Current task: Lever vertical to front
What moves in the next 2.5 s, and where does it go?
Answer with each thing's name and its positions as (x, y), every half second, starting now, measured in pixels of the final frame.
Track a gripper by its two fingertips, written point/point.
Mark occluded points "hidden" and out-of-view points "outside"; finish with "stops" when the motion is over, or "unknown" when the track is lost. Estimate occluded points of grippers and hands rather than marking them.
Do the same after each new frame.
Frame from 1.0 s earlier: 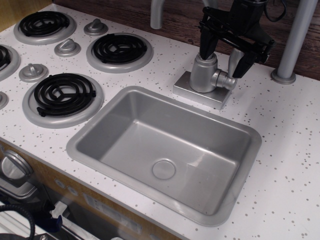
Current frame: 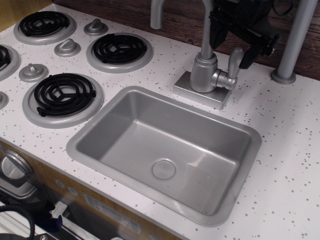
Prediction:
silver faucet lever: (234, 67) (234, 67) (234, 68) (228, 77) (225, 86) (222, 92)
black robot gripper: (213, 48)/(242, 68) (221, 50)/(248, 68) (229, 55)/(242, 64) (220, 70)/(235, 78) (214, 89)/(228, 95) (217, 95)/(222, 98)

